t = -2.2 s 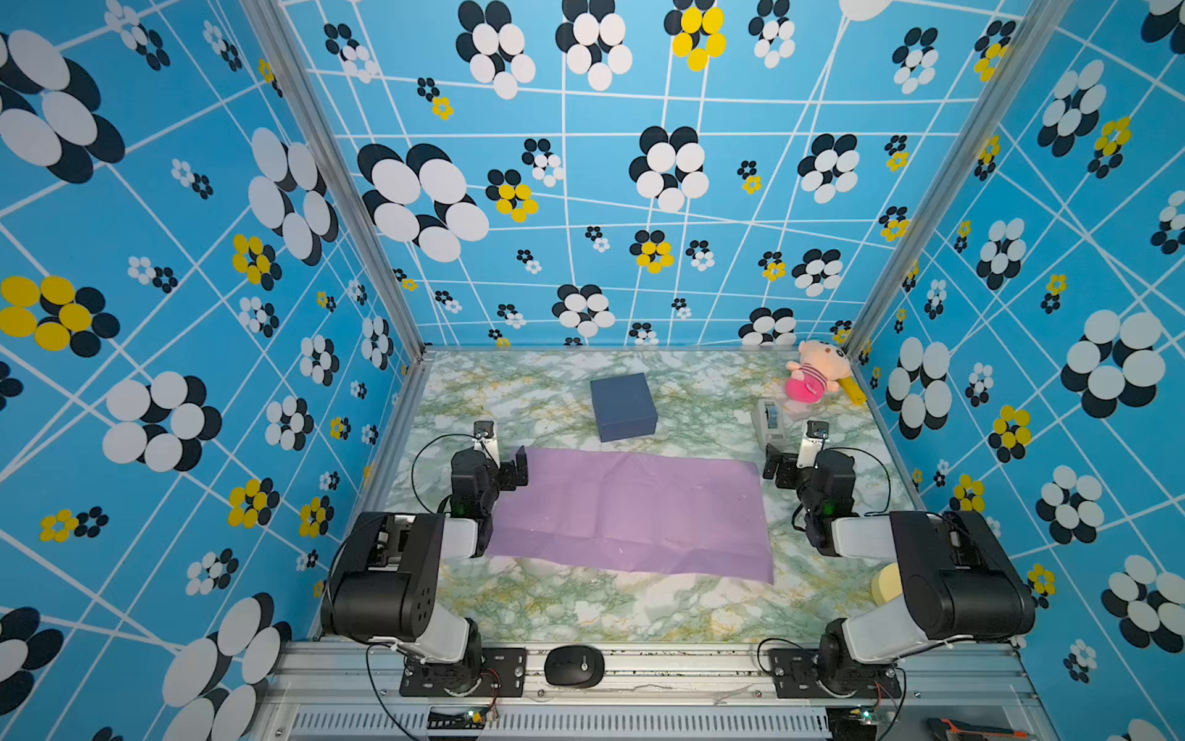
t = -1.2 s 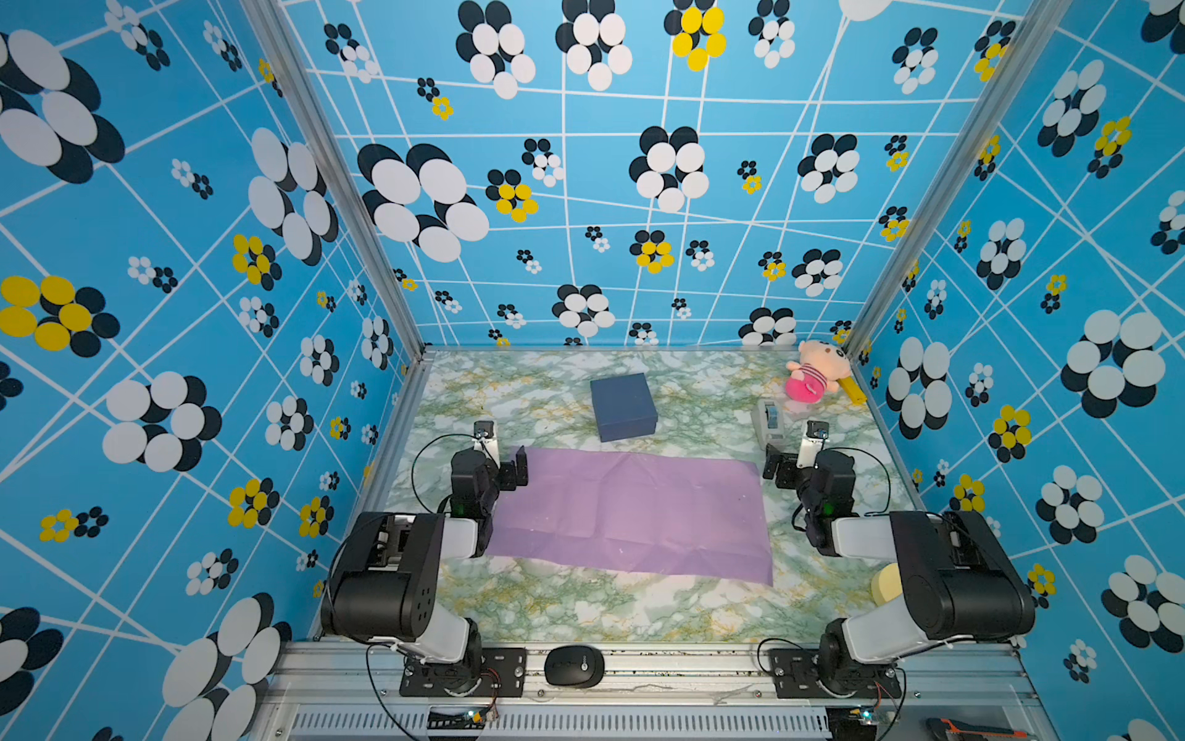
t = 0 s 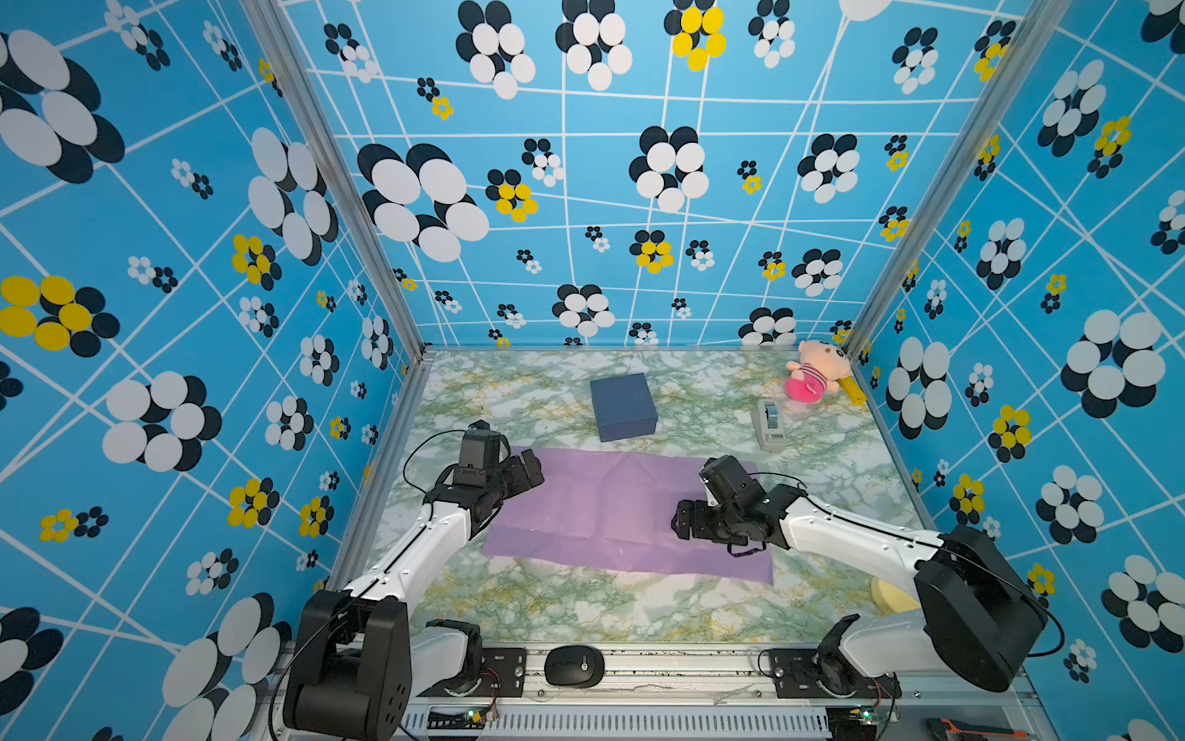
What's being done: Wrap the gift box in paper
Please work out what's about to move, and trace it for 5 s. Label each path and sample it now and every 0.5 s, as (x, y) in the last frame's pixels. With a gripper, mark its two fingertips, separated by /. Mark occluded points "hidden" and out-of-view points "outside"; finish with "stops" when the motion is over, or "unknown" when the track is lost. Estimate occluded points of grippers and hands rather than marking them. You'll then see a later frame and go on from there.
robot's left gripper: (498, 481)/(538, 464) (506, 480)/(545, 462) (548, 389)/(580, 381) (587, 370)/(613, 366) (607, 360)/(628, 360) (619, 375)/(636, 376) (621, 389)/(638, 389) (576, 360)/(594, 358) (612, 479)/(618, 477) stops
robot's right gripper: (673, 525)/(712, 530) (677, 497)/(712, 506) (665, 464)/(695, 471) (644, 473)/(667, 479) (651, 474)/(672, 481) (656, 478)/(676, 485) (659, 476)/(678, 483) (654, 416)/(683, 423) (644, 392)/(677, 394) (627, 387)/(657, 389) (632, 402)/(656, 407)

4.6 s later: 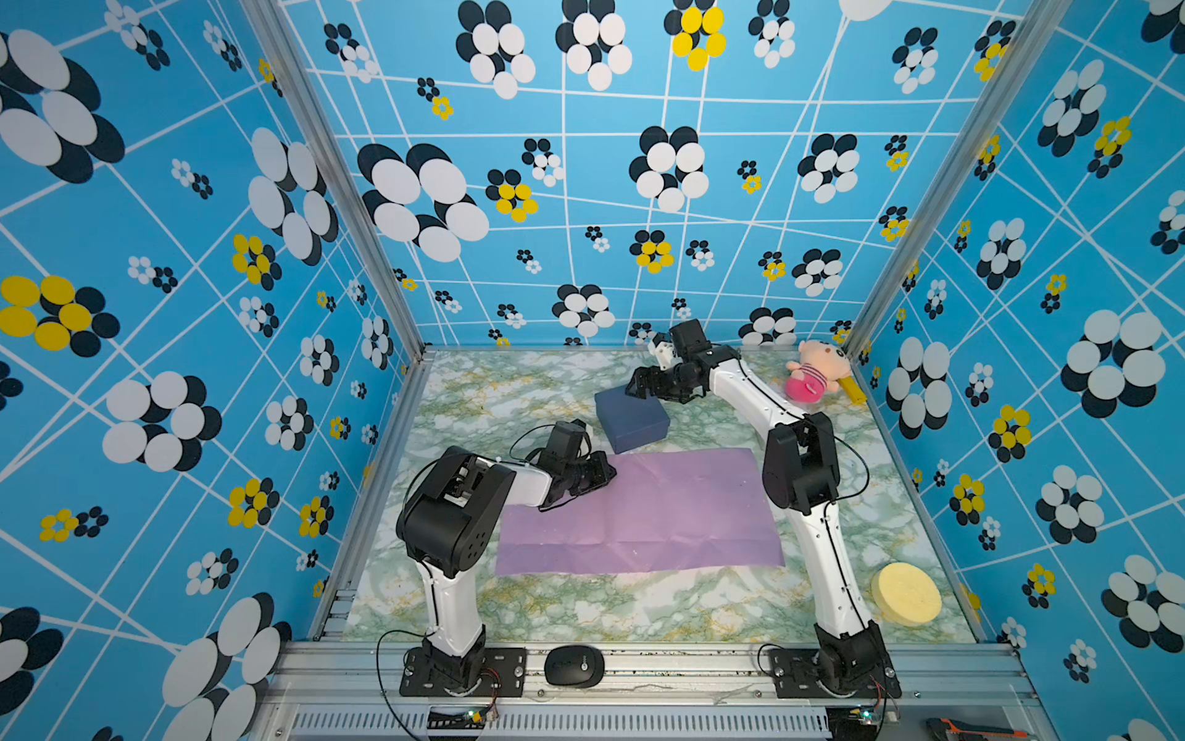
robot's left gripper: (613, 473)/(615, 472) (611, 471)/(613, 471) (610, 469)/(611, 468) (607, 468)/(609, 467) (606, 468)/(608, 467) (601, 465)/(608, 463) (594, 363)/(615, 360) (619, 378)/(636, 375) (633, 386)/(646, 383) stops
robot's right gripper: (627, 391)/(657, 394) (633, 404)/(655, 409) (633, 410)/(655, 415) (649, 443)/(660, 446) (645, 454)/(652, 458) (660, 458)/(664, 461) (660, 458)/(664, 461) (661, 457)/(664, 460) (661, 455)/(664, 458) (659, 449)/(669, 457) (681, 481)/(687, 485)

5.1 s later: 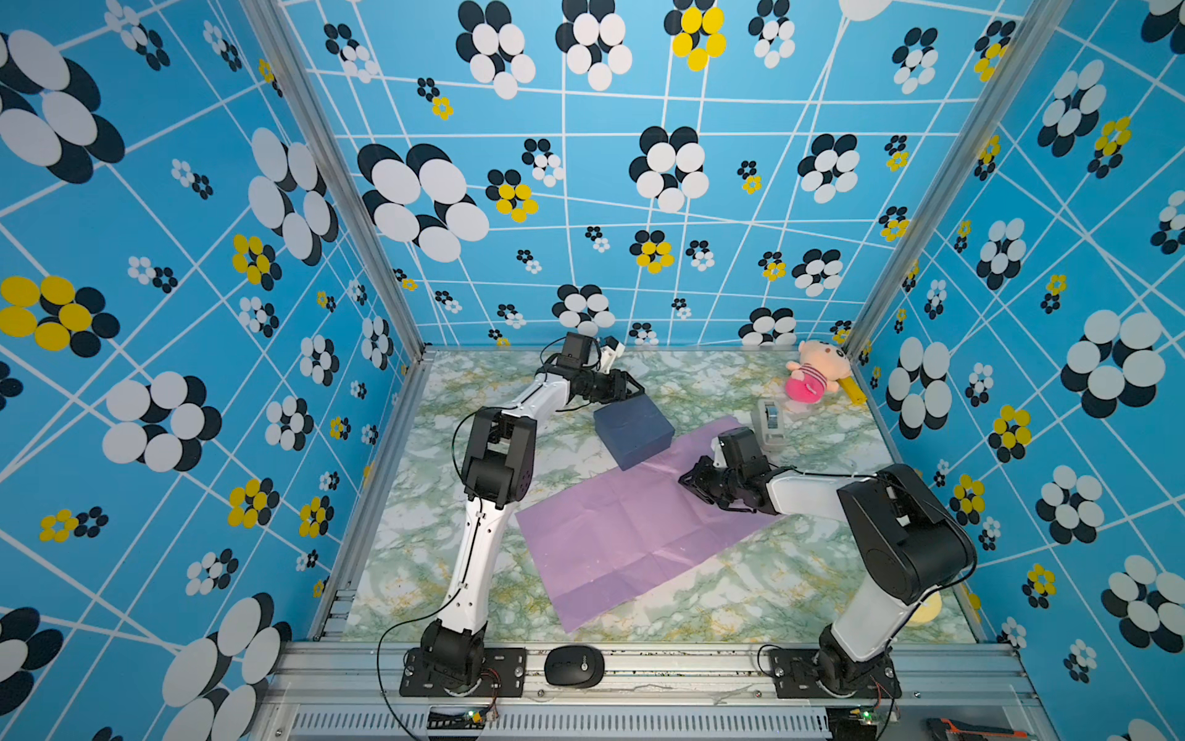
dark blue gift box: (633, 432) (644, 440) (648, 443) (648, 443) (648, 443) (648, 443) (649, 443) (653, 445) (658, 454) (659, 459) (662, 475)
robot's left gripper: (633, 392)/(644, 390) (647, 405)/(659, 403) (622, 395)/(635, 393) (609, 486)/(619, 484) (591, 494)/(599, 490) (580, 462)/(592, 457) (616, 392)/(632, 389) (649, 403)/(660, 400) (662, 418)/(671, 416) (664, 423)/(673, 422) (675, 437)/(683, 437)
robot's right gripper: (680, 480)/(685, 485) (675, 475)/(680, 480) (688, 454)/(711, 465) (680, 435)/(709, 439) (700, 482)/(720, 491) (681, 481)/(702, 493) (691, 483)/(701, 490) (691, 491)/(697, 496) (696, 490)/(707, 498) (720, 502)/(725, 505) (718, 496)/(721, 499)

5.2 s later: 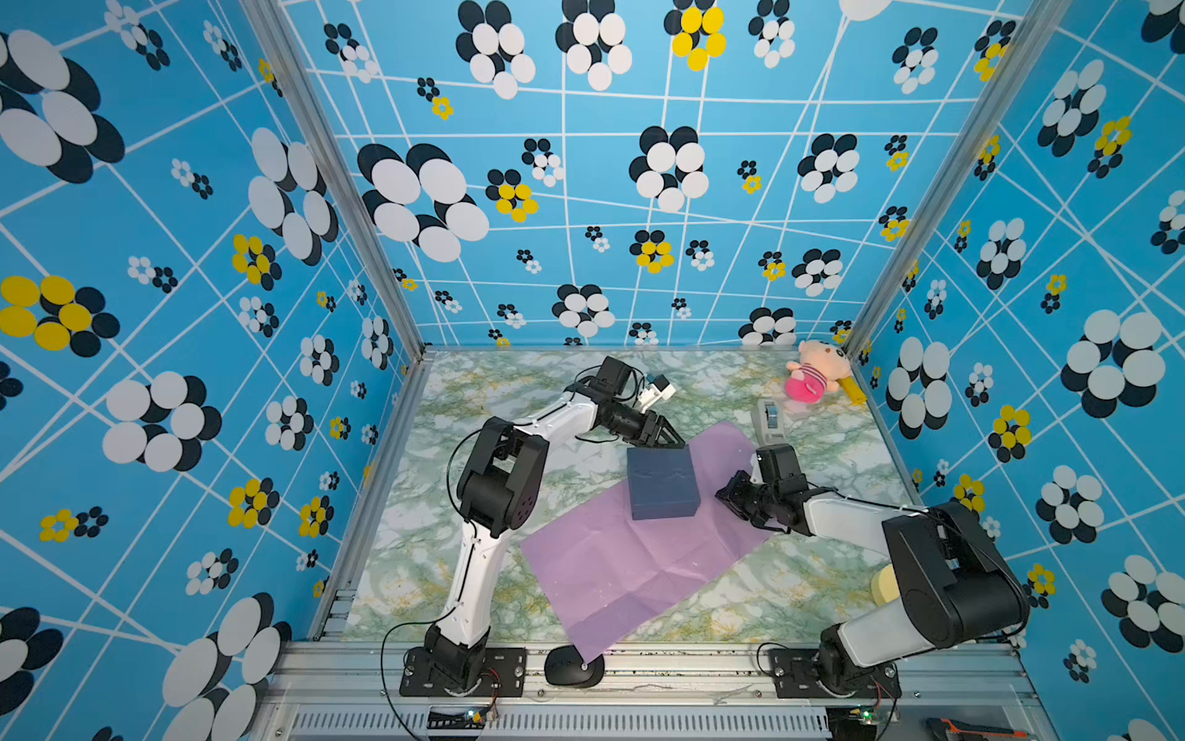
purple wrapping paper: (657, 537) (661, 537) (661, 537) (661, 537) (664, 537) (667, 534) (668, 527) (661, 521) (652, 515) stops
robot's left gripper: (675, 444)/(684, 444) (637, 441)/(652, 439) (552, 539)/(570, 522) (540, 596)/(555, 574) (555, 597)/(569, 576) (558, 586)/(562, 581) (549, 561)/(550, 560) (530, 506)/(531, 505) (524, 490)/(524, 490) (523, 489)/(524, 488) (508, 483)/(523, 477)
robot's right gripper: (718, 495)/(722, 499) (723, 476)/(745, 490) (674, 525)/(698, 521) (659, 571)/(678, 566) (659, 574)/(673, 572) (651, 570)/(665, 569) (647, 565)/(663, 564) (666, 499)/(691, 502) (673, 471)/(699, 484) (668, 463)/(689, 470) (675, 452)/(697, 457)

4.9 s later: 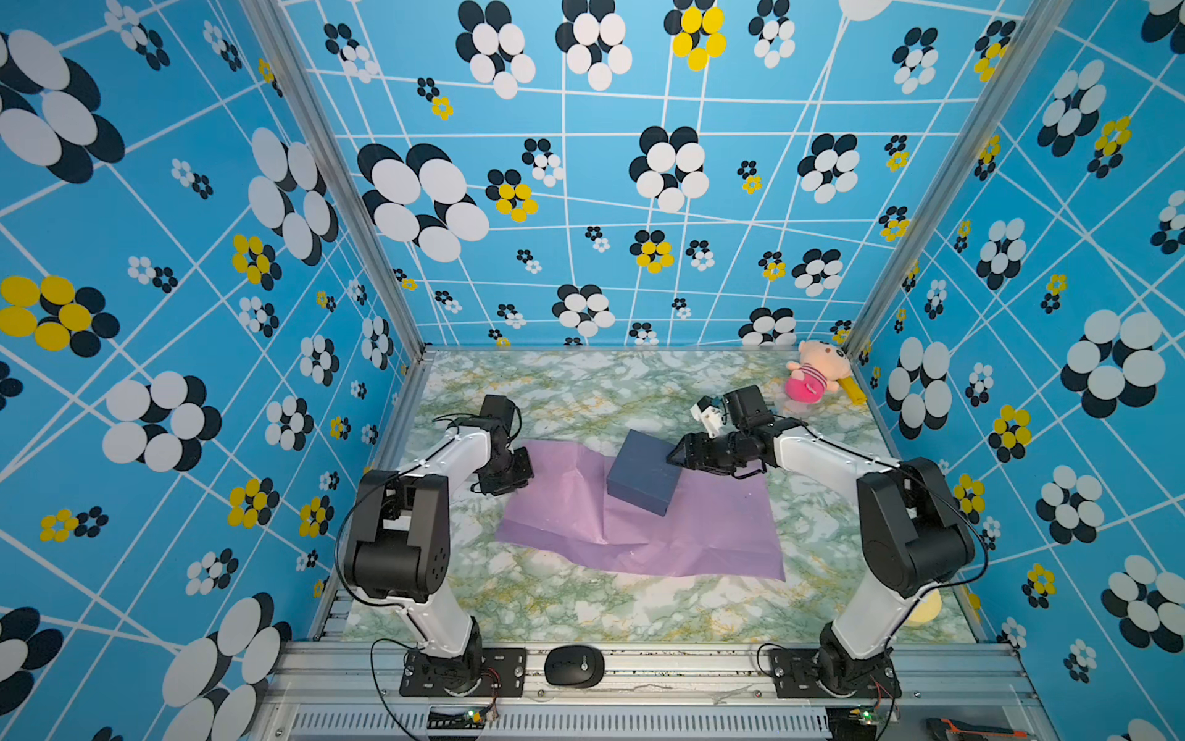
dark blue gift box: (646, 472) (646, 472) (646, 472) (646, 472) (642, 487) (639, 497) (639, 500) stops
robot's left gripper: (515, 488)/(524, 485) (572, 416)/(593, 419) (675, 409)/(686, 424) (676, 441)/(683, 456) (671, 458)/(676, 470) (668, 466)/(673, 478) (650, 431)/(664, 444) (649, 448)/(663, 460) (636, 465)/(649, 474) (630, 468)/(643, 478) (626, 465)/(641, 474)
robot's right gripper: (668, 460)/(690, 465) (692, 485)/(701, 490) (685, 479)/(691, 483) (687, 481)/(690, 484) (690, 480)/(691, 481) stops

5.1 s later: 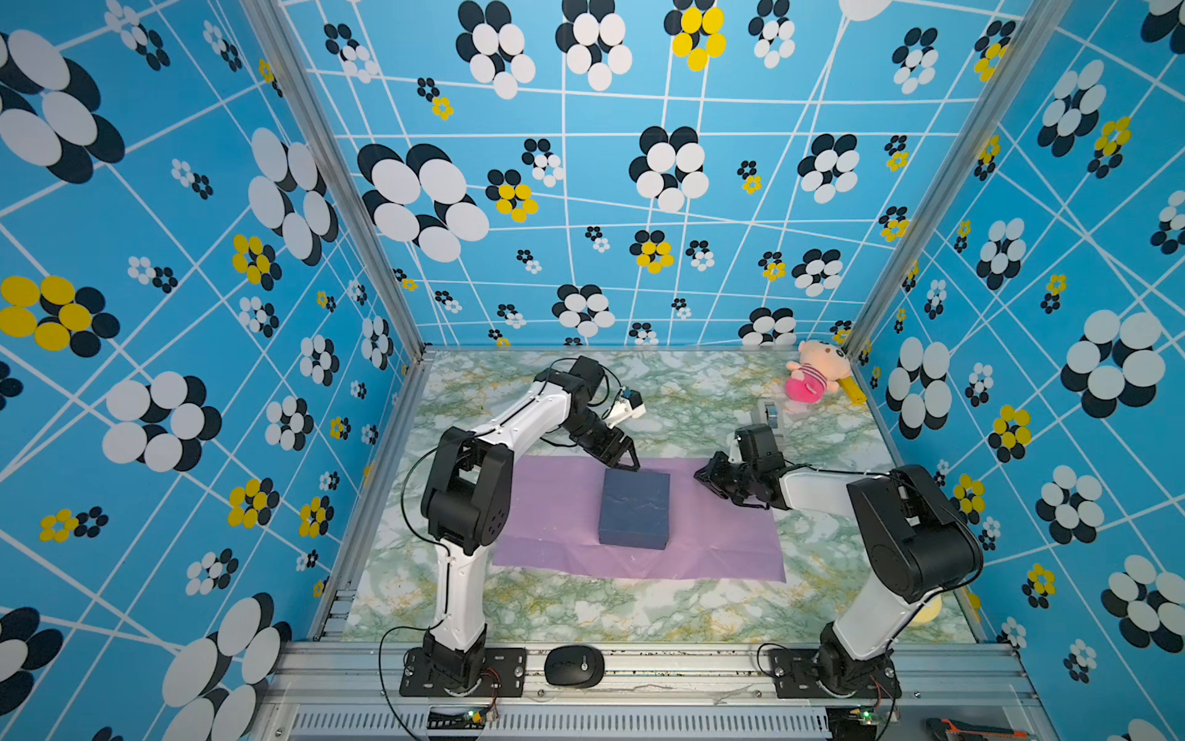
robot's left gripper: (621, 458)/(638, 468) (590, 495)/(614, 495) (597, 505)/(622, 502) (600, 508)/(624, 505) (604, 508)/(627, 505) (606, 511)/(629, 509) (602, 513)/(626, 510) (602, 511)/(626, 509) (601, 515)/(624, 513) (592, 518)/(614, 515) (581, 516)/(587, 514)
robot's right gripper: (696, 475)/(700, 478) (733, 461)/(749, 474) (774, 506)/(792, 525) (768, 521)/(788, 541) (765, 522)/(784, 543) (765, 532)/(785, 553) (775, 535)/(797, 559) (762, 542)/(784, 568) (749, 502)/(765, 523) (752, 493)/(760, 501) (755, 505)/(758, 509)

